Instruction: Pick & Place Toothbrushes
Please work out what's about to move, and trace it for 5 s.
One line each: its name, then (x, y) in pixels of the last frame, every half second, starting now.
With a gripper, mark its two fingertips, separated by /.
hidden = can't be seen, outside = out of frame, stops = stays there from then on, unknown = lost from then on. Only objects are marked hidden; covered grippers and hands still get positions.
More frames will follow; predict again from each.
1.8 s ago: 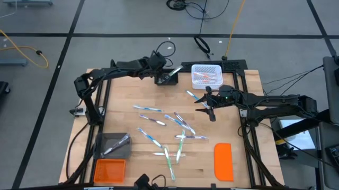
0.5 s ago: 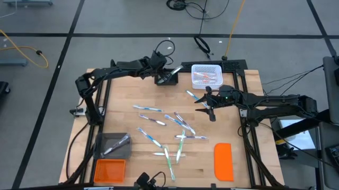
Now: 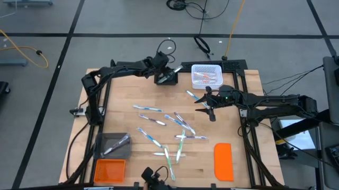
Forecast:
green and white toothbrush: (164, 78) (162, 87) (162, 90) (162, 89) (162, 88) (161, 88) (161, 88) hidden hidden (170, 77) (170, 76)
robot's left gripper: (165, 66)/(169, 69) (170, 61)/(174, 64) (166, 81)/(167, 87) (166, 89)/(164, 95) (163, 91)/(161, 96) (165, 91)/(163, 96) (166, 92)/(165, 94) (165, 90)/(165, 91) (173, 81)/(173, 82) (176, 71)/(176, 71) (175, 69)/(175, 70)

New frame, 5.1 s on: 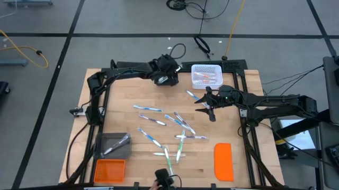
blue and white toothbrush: (198, 99) (198, 99) (198, 99) (198, 99) (198, 100) (196, 100) (195, 98) (195, 97) (194, 100) (192, 103) (191, 103)
robot's left gripper: (174, 69)/(175, 70) (172, 68)/(174, 72) (173, 69)/(175, 73) (177, 75)/(179, 79) (180, 80)/(182, 84) (180, 80)/(182, 84) (181, 81)/(183, 85) (186, 88)/(187, 93) (185, 92)/(186, 97) (181, 97)/(181, 101) (180, 101)/(180, 101)
robot's right gripper: (195, 110)/(195, 103) (197, 104)/(198, 98) (201, 103)/(203, 98) (206, 106)/(208, 102) (205, 108)/(208, 103) (205, 106)/(206, 105) (204, 103)/(204, 103) (203, 101)/(203, 101) (201, 105)/(201, 104) (200, 106)/(200, 106) (200, 107)/(200, 105)

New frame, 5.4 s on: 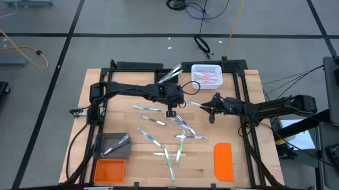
blue and white toothbrush: (191, 103) (181, 104) (167, 121) (153, 142) (134, 159) (117, 171) (106, 178) (104, 178) (104, 177) (106, 175) (107, 175)
robot's left gripper: (177, 102)/(177, 102) (168, 107)/(168, 107) (154, 125)/(154, 125) (143, 148)/(143, 148) (125, 168)/(126, 168) (109, 183)/(109, 183) outside outside (95, 188)/(95, 188) (98, 188)/(98, 188) (99, 180)/(102, 182)

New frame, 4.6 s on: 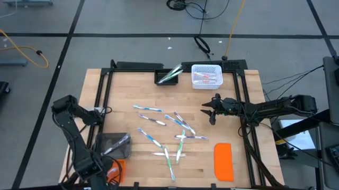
blue and white toothbrush: (177, 122) (177, 122) (177, 122) (177, 122) (177, 122) (178, 122) (178, 121) (179, 121) (178, 119) (176, 112) (178, 109)
purple and white toothbrush: (185, 123) (185, 123) (185, 123) (185, 123) (185, 123) (185, 123) (186, 120) (188, 118) (188, 117) (191, 113) (194, 115)
robot's left gripper: (100, 186)/(100, 186) (98, 179)/(103, 181) (101, 173)/(105, 177) (116, 162)/(120, 166) (129, 150)/(133, 154) (137, 141)/(140, 145) (145, 131)/(148, 136) (153, 127)/(156, 132) (154, 126)/(157, 130) (156, 125)/(159, 129) (163, 121)/(166, 126)
robot's right gripper: (200, 110)/(202, 106) (200, 110)/(202, 106) (200, 110)/(202, 106) (197, 121)/(197, 117) (185, 127)/(185, 123) (178, 126)/(178, 122) (176, 123)/(177, 119) (178, 121)/(178, 121) (177, 120)/(177, 120) (175, 113)/(175, 113) (178, 109)/(178, 109)

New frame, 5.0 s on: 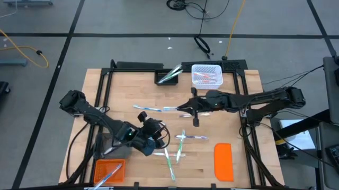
blue and white toothbrush: (178, 109) (174, 115) (174, 115) (173, 117) (171, 121) (169, 124) (160, 135) (147, 149) (135, 162) (124, 168) (115, 166)
robot's left gripper: (163, 121)/(166, 126) (170, 114)/(173, 119) (173, 111)/(177, 117) (176, 116)/(177, 116) (177, 116)/(177, 116) (174, 122)/(174, 122) (165, 133)/(165, 134) (149, 144)/(149, 144) (137, 159)/(137, 159) (127, 161)/(127, 161) (114, 158)/(114, 158)
robot's right gripper: (178, 109)/(178, 109) (178, 115)/(178, 114) (178, 115)/(178, 115) (178, 116)/(178, 115) (178, 116)/(178, 114) (179, 118)/(178, 113) stops

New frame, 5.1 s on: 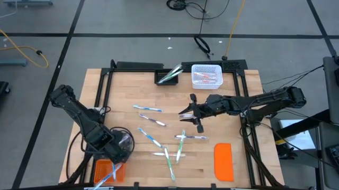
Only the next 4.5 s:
blue and white toothbrush: (113, 166) (110, 165) (107, 164) (104, 163) (99, 165) (97, 168) (104, 172) (104, 175) stops
robot's left gripper: (113, 156)/(114, 157) (114, 150)/(114, 150) (111, 150)/(111, 150) (105, 153)/(105, 153) (99, 156)/(99, 156) (102, 159)/(102, 159) (111, 162)/(112, 163) (112, 165)/(112, 166) (113, 165)/(114, 166) (112, 163)/(114, 168)

